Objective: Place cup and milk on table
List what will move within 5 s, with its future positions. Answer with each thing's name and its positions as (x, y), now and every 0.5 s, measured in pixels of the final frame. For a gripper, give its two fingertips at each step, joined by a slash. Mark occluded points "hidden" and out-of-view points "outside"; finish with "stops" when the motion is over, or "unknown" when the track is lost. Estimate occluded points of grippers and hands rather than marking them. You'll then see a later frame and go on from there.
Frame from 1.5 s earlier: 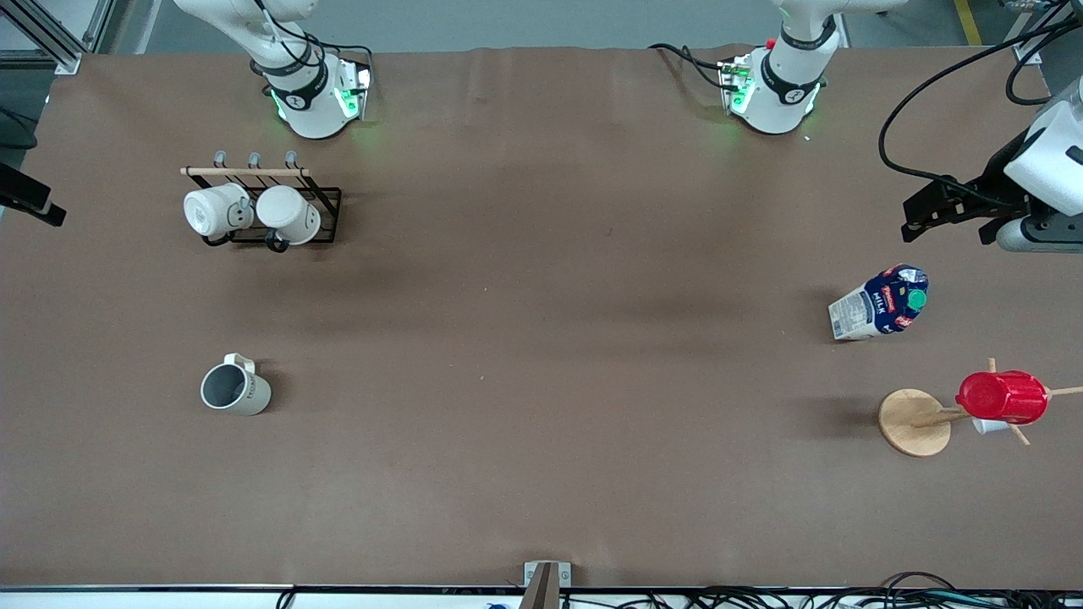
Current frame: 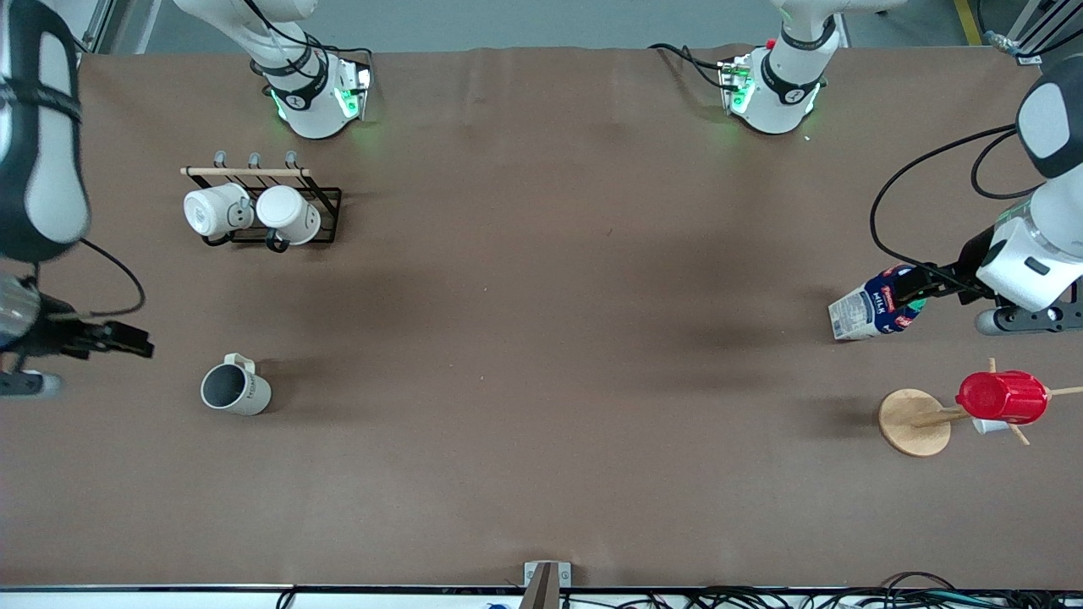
white mug with dark interior: (235, 386) (235, 386) (237, 386) (244, 386) (280, 381) (399, 362) (497, 340) (519, 340) stops
blue and white milk carton: (878, 304) (878, 304) (878, 304) (878, 304) (878, 304) (873, 304) (861, 304) (851, 309) (769, 297) (668, 312) (603, 325)
robot's left gripper: (897, 304)/(958, 300) (898, 311)/(954, 309) (898, 317)/(949, 312) (875, 321)/(921, 315) (869, 321)/(913, 315) (871, 322)/(899, 318) (879, 325)/(890, 324) (860, 328)/(866, 329) (771, 312)/(777, 313) (666, 330)/(671, 331) (599, 346)/(604, 347)
robot's right gripper: (88, 352)/(147, 351) (159, 388)/(210, 379) (187, 389)/(230, 380) (219, 387)/(227, 386) (232, 384)/(235, 384) (391, 351)/(393, 352) (491, 332)/(492, 332) (501, 330)/(508, 333) (471, 331)/(506, 345) (241, 314)/(296, 339) (21, 271)/(85, 291)

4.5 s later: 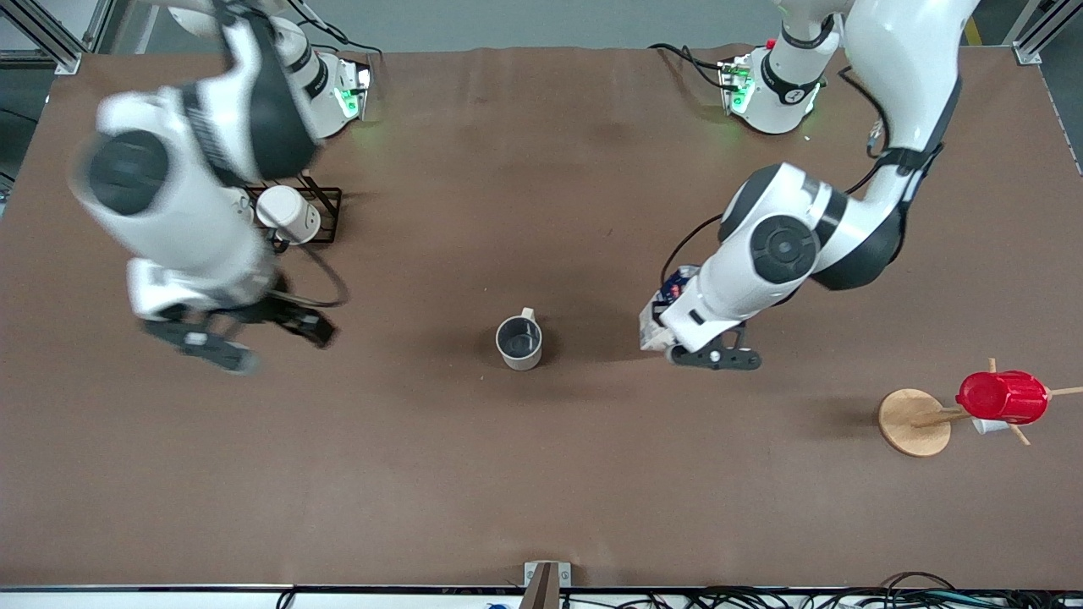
blue and white milk carton: (674, 311) (609, 324) hidden hidden hidden hidden (594, 328) stops
robot's left gripper: (673, 328)/(678, 328) (604, 347)/(609, 348) (591, 339)/(596, 340) (592, 339)/(597, 340) (585, 342)/(595, 343) (568, 343)/(614, 350) (643, 332)/(702, 333) (777, 313)/(841, 316) (852, 279)/(918, 279) (866, 236)/(936, 241) (884, 225)/(957, 229)
robot's right gripper: (266, 318)/(321, 342) (37, 277)/(100, 298) outside/(53, 258) (1, 247)/(69, 258) (6, 243)/(74, 254) (12, 239)/(79, 249) stops

